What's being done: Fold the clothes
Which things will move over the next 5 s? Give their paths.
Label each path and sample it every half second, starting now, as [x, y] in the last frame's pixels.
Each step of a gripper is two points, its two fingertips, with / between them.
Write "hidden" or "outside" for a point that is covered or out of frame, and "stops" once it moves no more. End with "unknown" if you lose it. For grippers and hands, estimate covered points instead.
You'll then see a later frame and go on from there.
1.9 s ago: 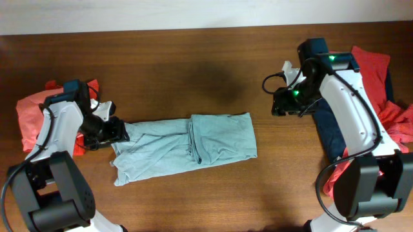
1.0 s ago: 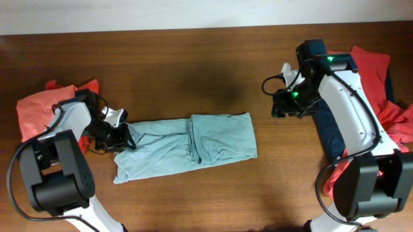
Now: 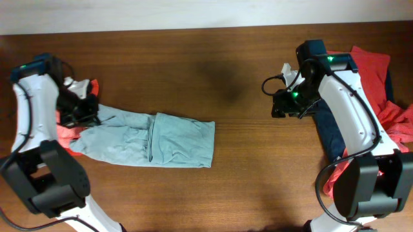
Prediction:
light blue-gray shirt: [146, 138] [164, 140] [174, 140] stops
robot's left gripper: [99, 123]/[99, 123] [152, 118]/[152, 118] [175, 115]/[175, 115] [181, 118]/[187, 120] [183, 123]/[192, 127] [161, 130]/[165, 131] [187, 151]/[190, 151] [201, 149]/[203, 149] [172, 132]/[174, 133] [212, 158]/[214, 158] [176, 105]/[177, 105]
robot's right gripper: [272, 115]/[288, 114] [272, 115]/[289, 115] [272, 118]/[288, 117] [272, 118]/[288, 117] [272, 118]/[289, 117] [272, 119]/[289, 118] [273, 120]/[290, 119] [274, 120]/[291, 119] [274, 120]/[292, 119] [274, 120]/[292, 119] [260, 125]/[278, 123]

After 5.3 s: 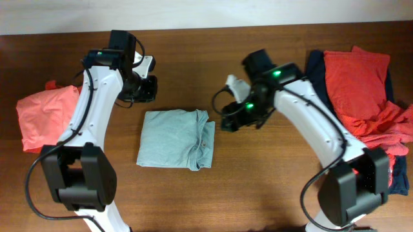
light blue-gray shirt: [176, 139] [178, 139] [183, 140] [187, 140] [190, 140] [190, 141] [189, 141] [189, 142] [190, 142] [192, 142] [194, 143]
robot's left gripper: [153, 98]/[154, 98] [152, 100]/[153, 100] [151, 102]/[154, 102] [149, 102]/[155, 102] [156, 98]/[162, 99] [165, 116]/[170, 117] [164, 122]/[169, 123] stops
robot's right gripper: [222, 128]/[240, 122] [194, 145]/[205, 142] [220, 145]/[221, 145] [240, 144]/[247, 142] [206, 146]/[215, 143] [210, 173]/[220, 170] [236, 160]/[247, 159] [214, 169]/[226, 164] [212, 168]/[219, 165] [240, 155]/[245, 154] [244, 152]/[251, 151]

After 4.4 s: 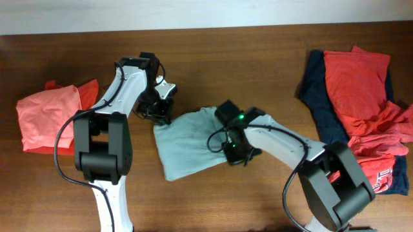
light blue-gray shirt: [192, 142] [194, 143] [194, 146] [197, 148] [200, 147] [201, 146] [199, 145] [192, 143] [160, 132] [101, 111] [77, 108]
robot's left gripper: [163, 122]/[169, 123] [163, 123]/[168, 124] [161, 142]/[167, 143] [166, 162]/[169, 162] [168, 160]/[171, 159] [162, 113]/[187, 118] [179, 119]/[197, 121] [200, 132]/[202, 132] [157, 99]/[159, 99] [97, 92]/[99, 92] [60, 87]/[63, 87]
robot's right gripper: [239, 159]/[240, 159] [248, 154]/[255, 152] [228, 158]/[235, 156] [223, 146]/[232, 143] [242, 123]/[254, 120] [280, 113]/[306, 110] [289, 119]/[317, 119] stops

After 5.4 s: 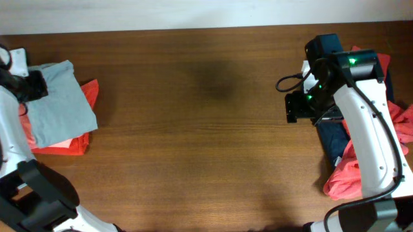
light blue-gray shirt: [58, 105] [56, 110] [54, 114] [53, 116] [49, 115] stops
robot's left gripper: [36, 86]/[38, 86] [23, 98]/[25, 97] outside/[27, 95] [13, 107]/[44, 91] [107, 73]/[137, 72] [117, 79]/[151, 86] [112, 141]/[150, 152] [113, 153]/[150, 163] stops
robot's right gripper: [289, 119]/[318, 118] [289, 119]/[318, 118] [289, 118]/[317, 118] [284, 109]/[318, 108] [277, 73]/[311, 72] [290, 100]/[327, 101] [300, 155]/[337, 155] [299, 156]/[337, 156] [298, 167]/[334, 165] [288, 138]/[321, 136] [287, 140]/[319, 139]

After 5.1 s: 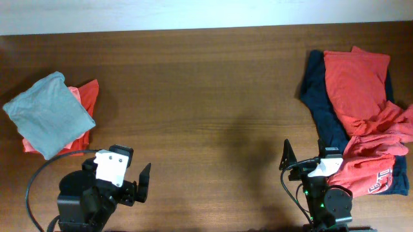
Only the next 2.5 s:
robot's left gripper: [113, 154]/[150, 164] [113, 154]/[150, 164] [119, 156]/[154, 165] [114, 145]/[150, 151] stops

